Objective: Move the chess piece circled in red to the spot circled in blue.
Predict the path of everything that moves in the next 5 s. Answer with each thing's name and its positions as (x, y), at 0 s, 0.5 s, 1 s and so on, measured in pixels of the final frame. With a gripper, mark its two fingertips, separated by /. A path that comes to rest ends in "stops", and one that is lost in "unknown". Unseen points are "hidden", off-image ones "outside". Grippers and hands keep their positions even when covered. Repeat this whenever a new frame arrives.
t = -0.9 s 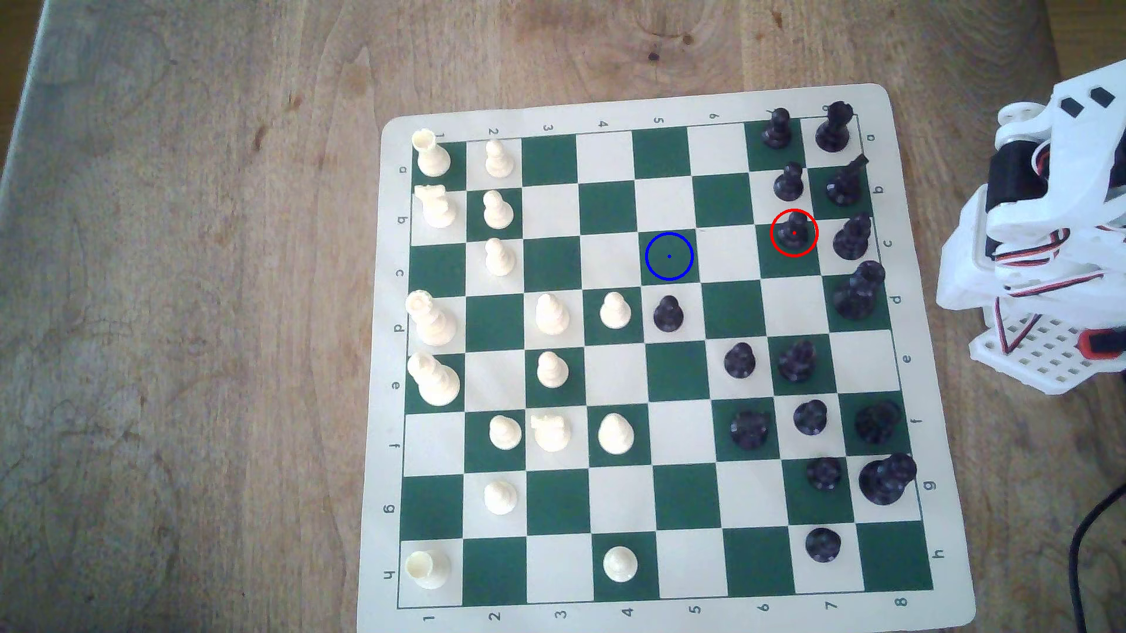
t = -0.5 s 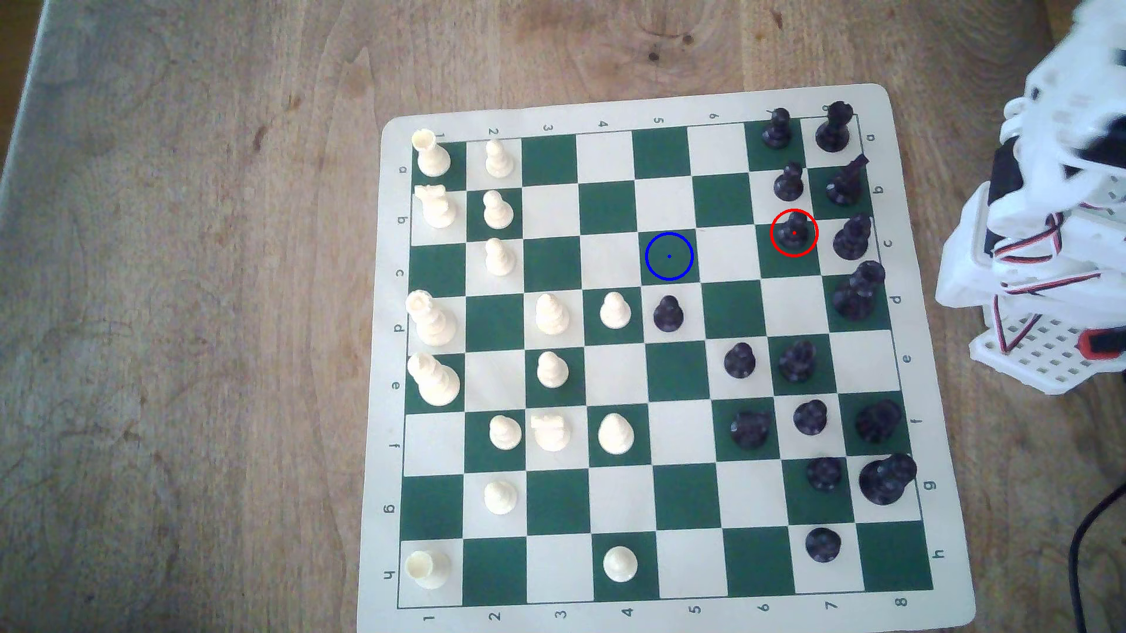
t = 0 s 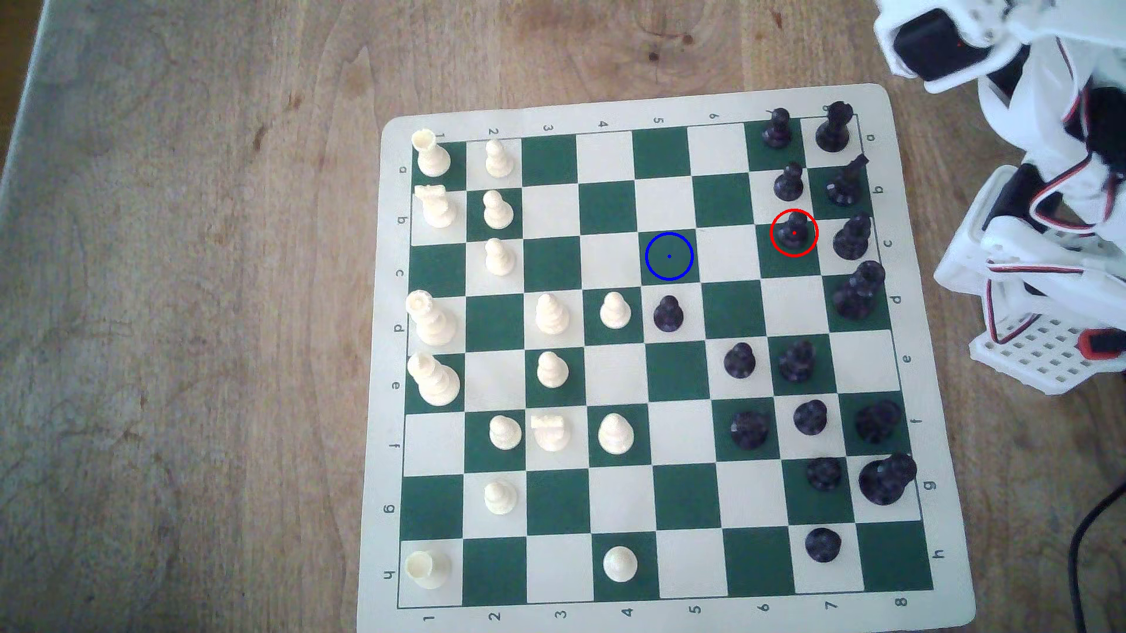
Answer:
black pawn: (793, 230) (793, 230) (793, 230) (793, 230) (793, 230) hidden hidden (749, 230) hidden hidden hidden
gripper: outside (805, 110)/(805, 110) (819, 162)/(811, 174) (818, 200)/(801, 230) (800, 212)/(788, 237) (782, 211)/(772, 234) (782, 212)/(778, 220) (720, 214)/(718, 223) (669, 231)/(667, 240) (660, 241)/(658, 250) (656, 243)/(654, 252)

